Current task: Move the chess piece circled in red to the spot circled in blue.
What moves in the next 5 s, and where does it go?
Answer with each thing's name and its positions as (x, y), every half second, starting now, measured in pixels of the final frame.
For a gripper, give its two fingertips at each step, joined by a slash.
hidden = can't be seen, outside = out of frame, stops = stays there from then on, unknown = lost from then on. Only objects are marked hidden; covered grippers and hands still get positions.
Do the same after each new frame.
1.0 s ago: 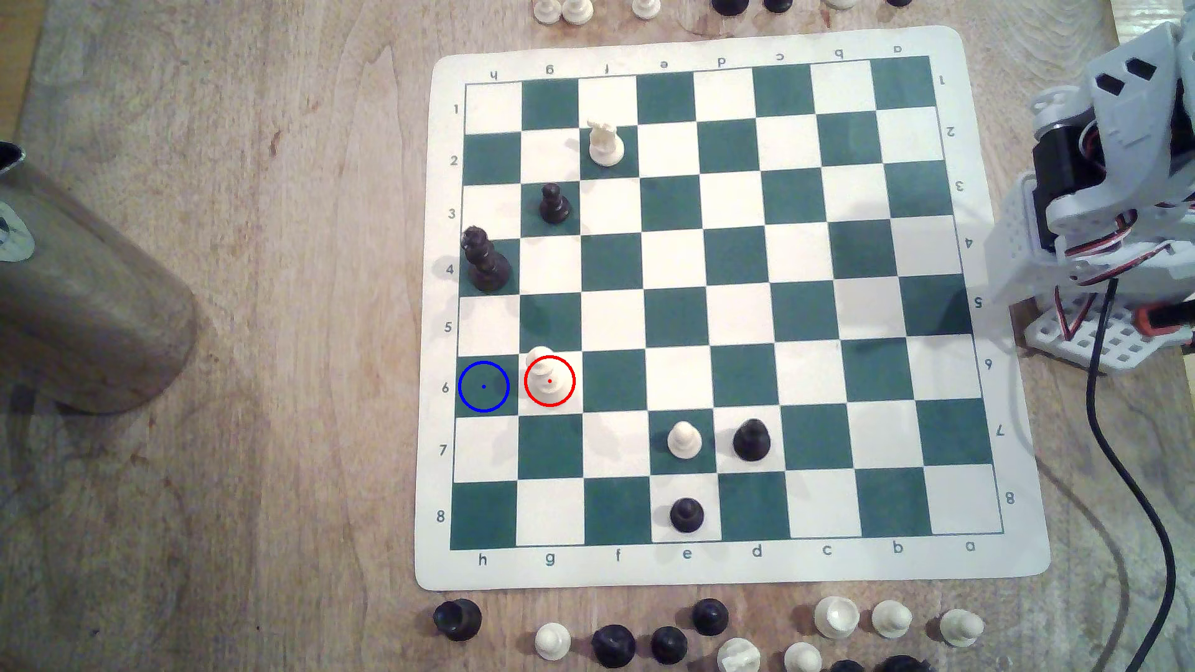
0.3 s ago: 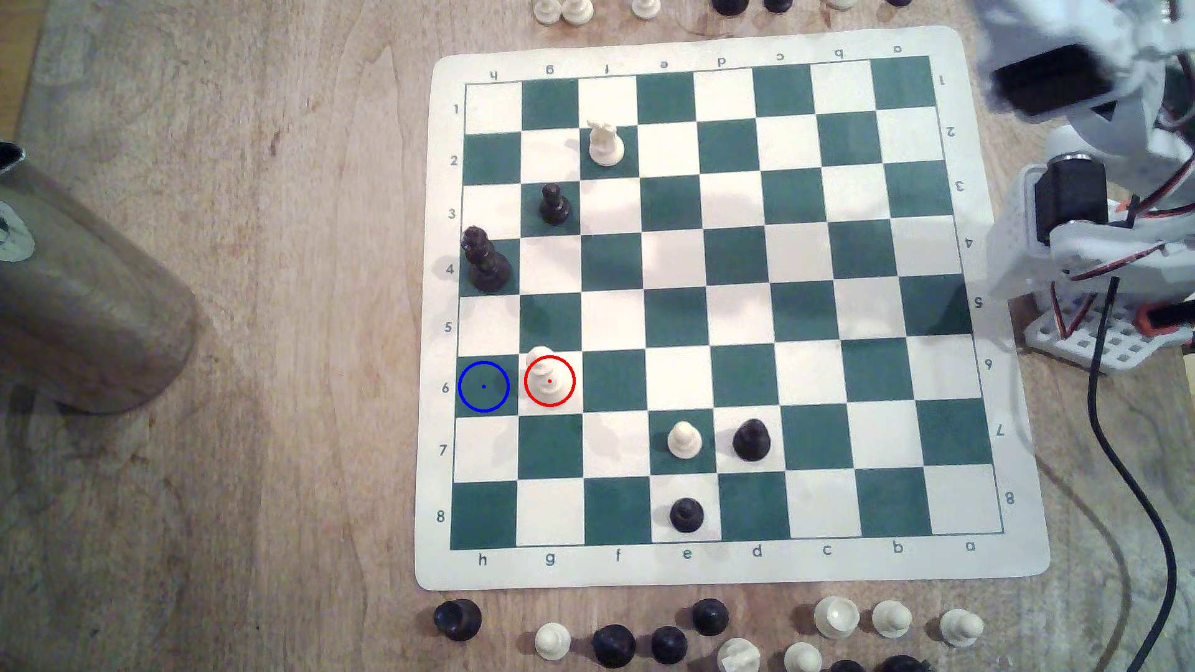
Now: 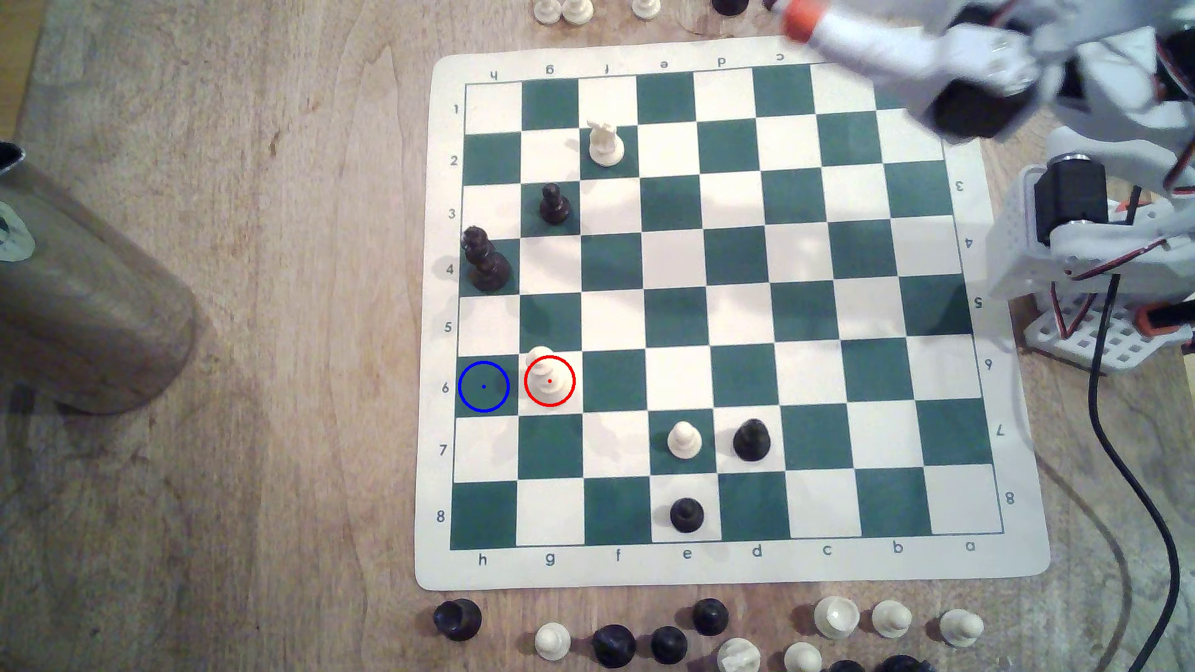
white chess piece: (545, 373) (545, 373) (545, 373) (545, 373) (545, 373) (545, 373) (545, 373) (545, 372) (535, 394) (500, 390) (478, 377)
gripper: (740, 21)/(740, 21) (694, 189)/(695, 197) (630, 252)/(634, 269) (608, 300)/(618, 348) (564, 314)/(575, 375) (529, 339)/(535, 387) (532, 350)/(537, 389) (530, 359)/(533, 376) (528, 369)/(531, 386) (467, 383)/(469, 401) (462, 359)/(464, 374)

